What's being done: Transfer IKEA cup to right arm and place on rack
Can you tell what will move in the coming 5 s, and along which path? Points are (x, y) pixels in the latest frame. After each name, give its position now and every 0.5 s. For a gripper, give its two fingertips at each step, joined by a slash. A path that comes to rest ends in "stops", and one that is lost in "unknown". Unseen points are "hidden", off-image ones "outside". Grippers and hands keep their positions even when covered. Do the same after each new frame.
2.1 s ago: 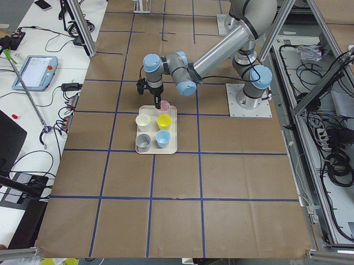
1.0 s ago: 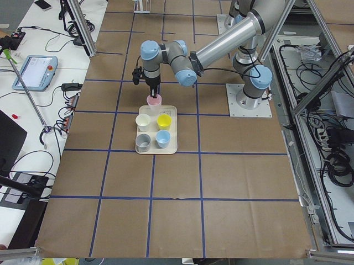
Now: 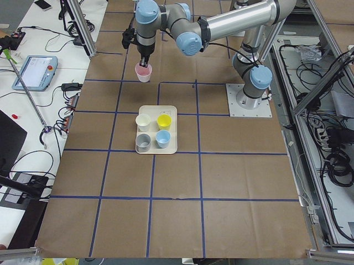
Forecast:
pink cup: (144, 72) (133, 65) (124, 59) (122, 53) (121, 47) (129, 38) (138, 29) (147, 20) (151, 14) stops
robot's left gripper: (145, 66)/(145, 66) (136, 60)/(136, 60) (127, 55)/(127, 55) (126, 53)/(127, 52) (126, 45)/(126, 45) (133, 35)/(134, 35) (145, 29)/(146, 29) (153, 21)/(154, 21) (158, 11)/(159, 11) (158, 13)/(158, 13) (157, 15)/(157, 15)
robot's right gripper: outside outside/(141, 0) outside outside outside/(142, 0) outside/(141, 5) outside/(141, 6) outside/(141, 7) outside/(141, 8) outside/(144, 4) outside/(149, 6)

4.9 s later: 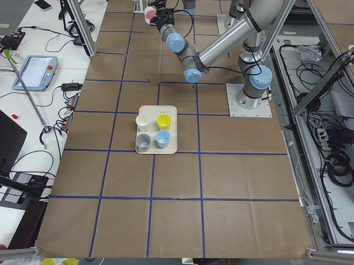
robot's right gripper: outside/(148, 4) outside/(150, 11) (147, 3)/(150, 17) (146, 2)/(150, 17) (148, 4)/(152, 19) (148, 2)/(151, 18) (148, 3)/(151, 18) (147, 7)/(151, 21) (146, 5)/(151, 20) outside/(151, 15) outside/(151, 15)

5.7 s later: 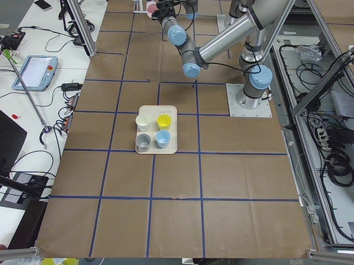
pink cup: (153, 9) (152, 9) (152, 9) (151, 8) (147, 5) (143, 2) (141, 0) hidden hidden hidden hidden
robot's left gripper: (159, 8)/(159, 8) (158, 8)/(159, 8) (153, 11)/(162, 8) (150, 12)/(164, 7) (143, 17)/(157, 11) (137, 27)/(150, 17) (137, 44)/(146, 32) (138, 52)/(145, 40) (142, 49)/(147, 37) (152, 51)/(155, 39) (163, 53)/(164, 42)
robot's right gripper: (147, 1)/(150, 14) (147, 2)/(149, 14) (147, 2)/(149, 14) (146, 1)/(149, 13) outside/(144, 6) outside outside outside outside outside outside

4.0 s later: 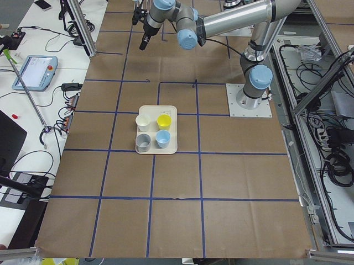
robot's left gripper: (141, 49)/(146, 37) (151, 51)/(154, 39) (163, 54)/(163, 42) (167, 50)/(167, 38) (167, 52)/(167, 40) (166, 51)/(166, 39) (167, 47)/(167, 35) stops

